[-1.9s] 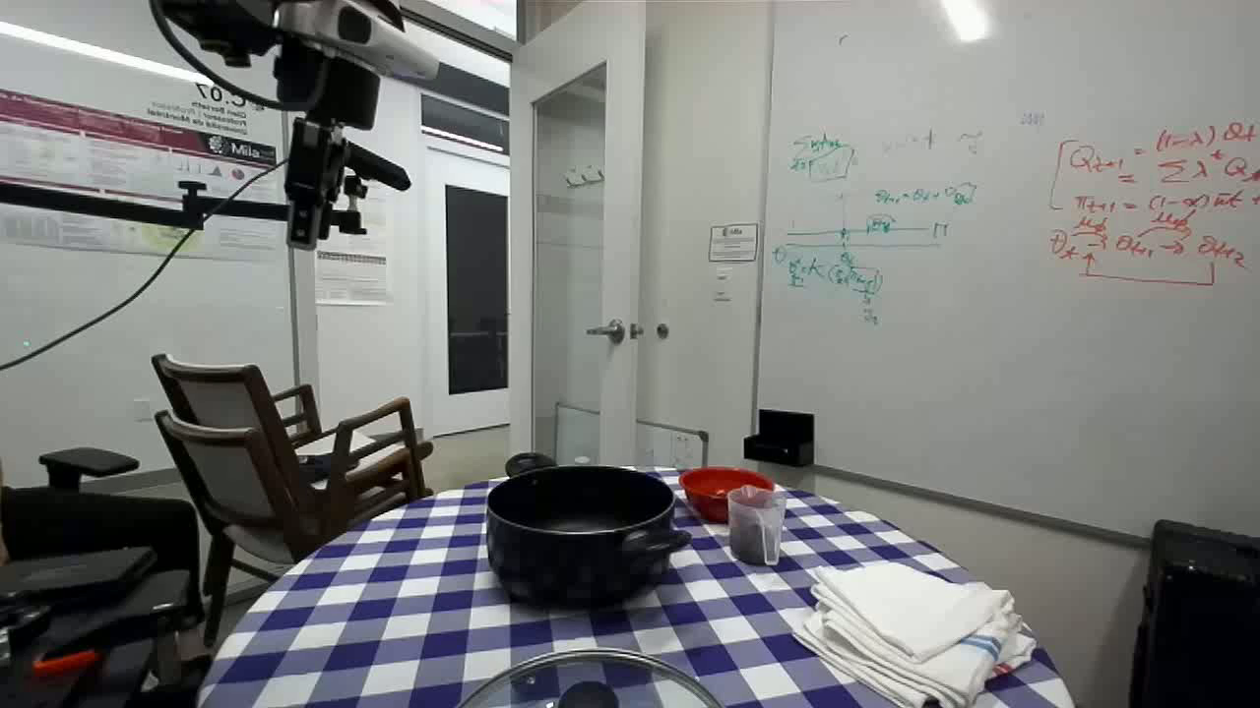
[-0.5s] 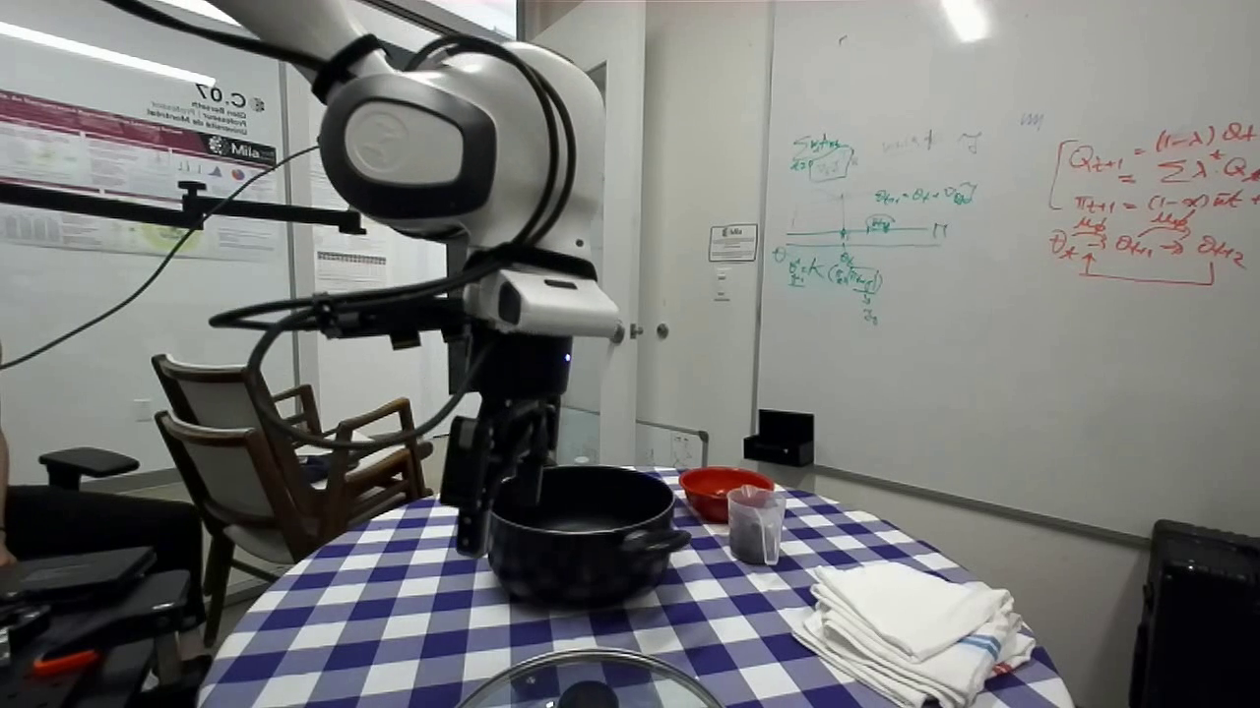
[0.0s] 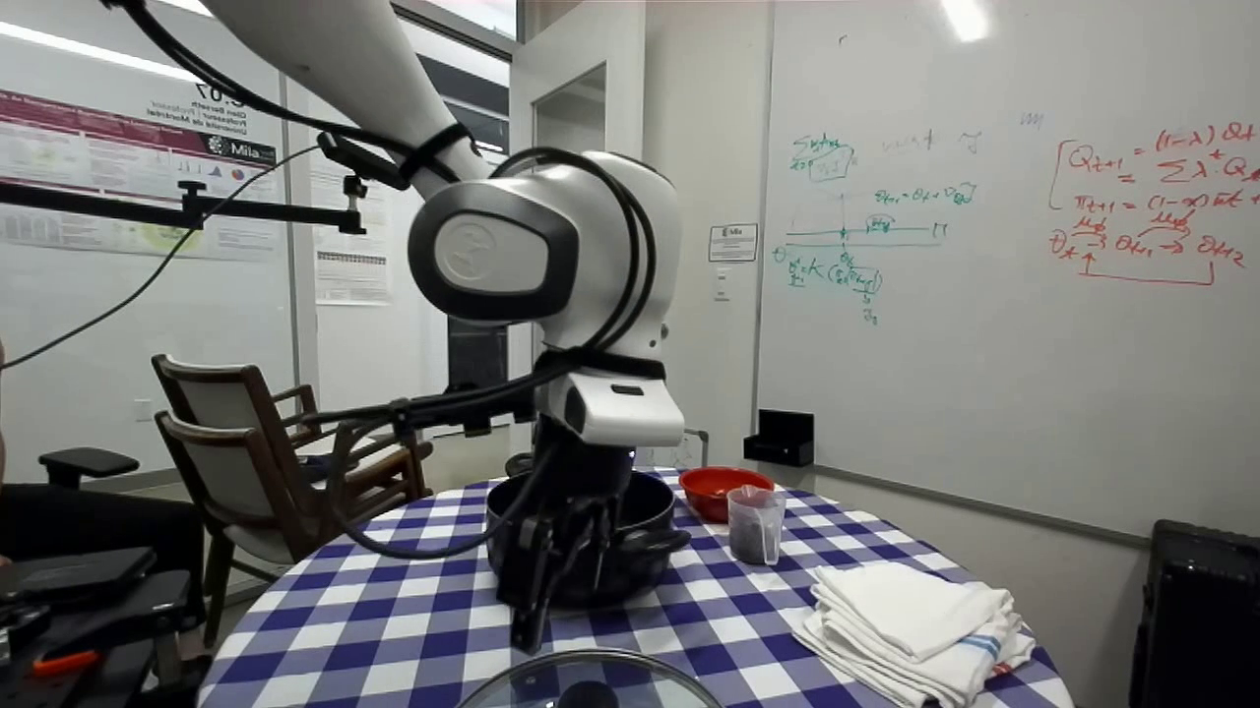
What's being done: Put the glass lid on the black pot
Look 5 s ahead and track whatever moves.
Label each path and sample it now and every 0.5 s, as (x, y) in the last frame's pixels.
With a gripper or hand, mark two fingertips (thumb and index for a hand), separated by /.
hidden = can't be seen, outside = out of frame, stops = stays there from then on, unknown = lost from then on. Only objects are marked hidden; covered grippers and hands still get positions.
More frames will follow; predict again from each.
glass lid with black knob: (591, 706) (591, 706) (591, 706) (591, 705) (575, 676) (562, 508) (528, 392) (516, 384) (533, 419) (565, 447) (596, 456)
human hand: outside outside outside outside outside (108, 403)/(128, 405) (127, 437)/(149, 435) (137, 480)/(162, 475) (144, 507)/(167, 501) (130, 513)/(154, 509) (102, 508)/(127, 504)
gripper: (525, 653)/(580, 597) outside/(610, 652) outside/(606, 695) outside/(604, 704) outside/(585, 673) (555, 480)/(577, 466) (525, 348)/(526, 347) (518, 354)/(511, 351) (540, 397)/(532, 390) (569, 426)/(562, 417) (607, 435)/(599, 428)

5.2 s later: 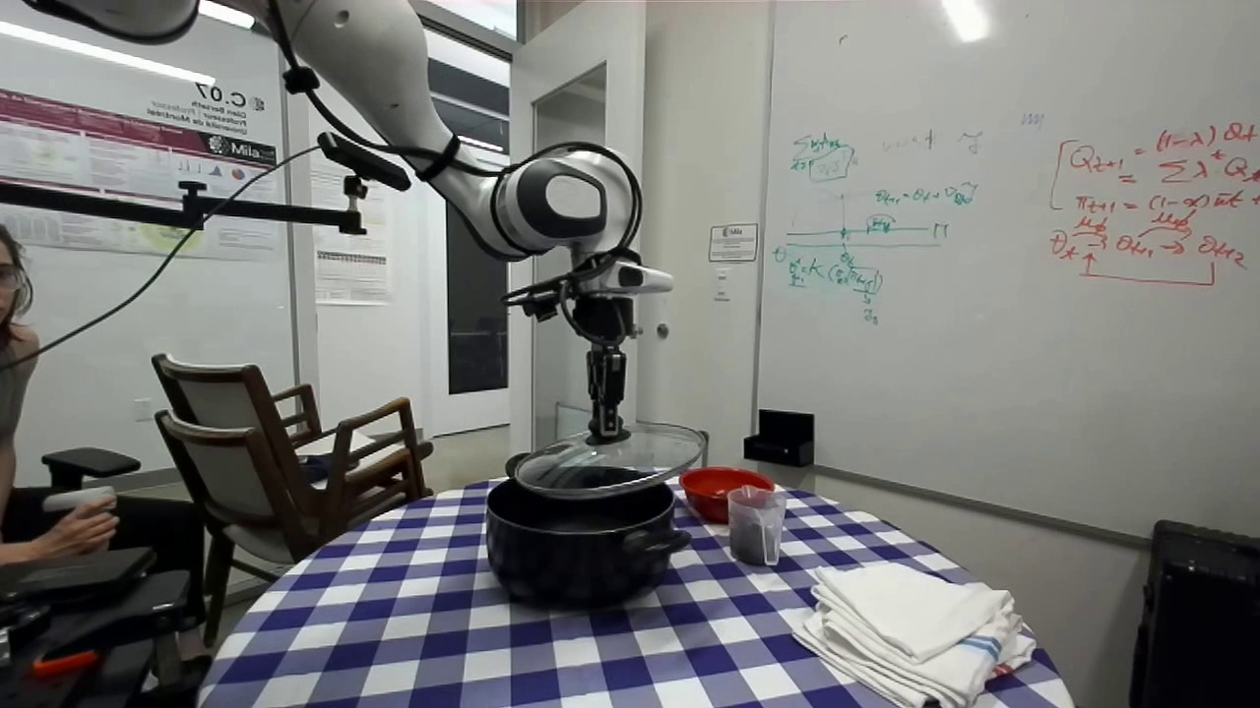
glass lid with black knob: (608, 460) (584, 476) stops
human hand: (91, 505)/(116, 501) (72, 508)/(97, 506) (83, 511)/(108, 507) (93, 516)/(118, 512) (103, 521)/(128, 517) (112, 525)/(138, 521) (110, 523)/(134, 519) (106, 521)/(130, 517) stops
gripper: (610, 436)/(602, 431) (584, 451)/(577, 446) (572, 456)/(566, 451) (573, 454)/(567, 449) (574, 449)/(567, 444) (572, 452)/(566, 446) (582, 453)/(576, 447) (586, 456)/(580, 450) (586, 460)/(580, 454) (577, 461)/(571, 455) (570, 462)/(564, 455)

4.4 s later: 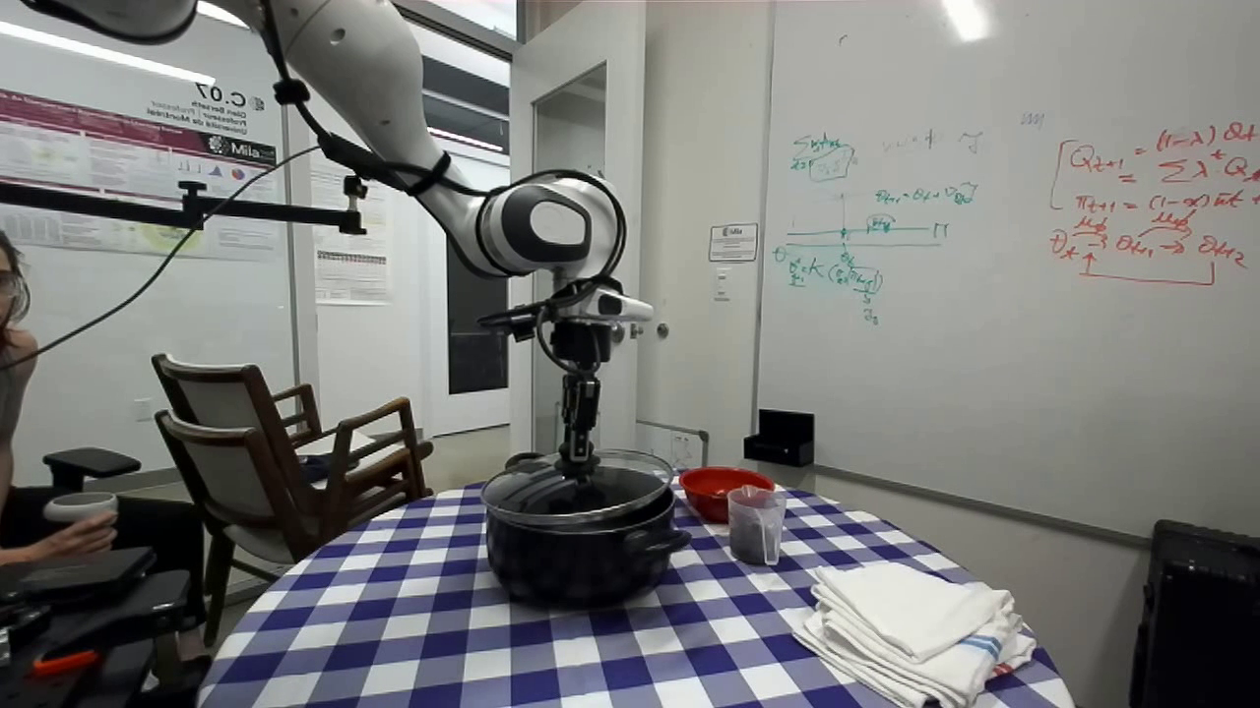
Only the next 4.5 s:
human hand: (91, 517)/(116, 515) (98, 520)/(124, 517) (106, 523)/(132, 519) (113, 526)/(139, 522) (119, 529)/(145, 524) (125, 532)/(150, 527) (116, 531)/(141, 527) (110, 533)/(136, 529) (108, 535)/(134, 531) (57, 474)/(91, 483)

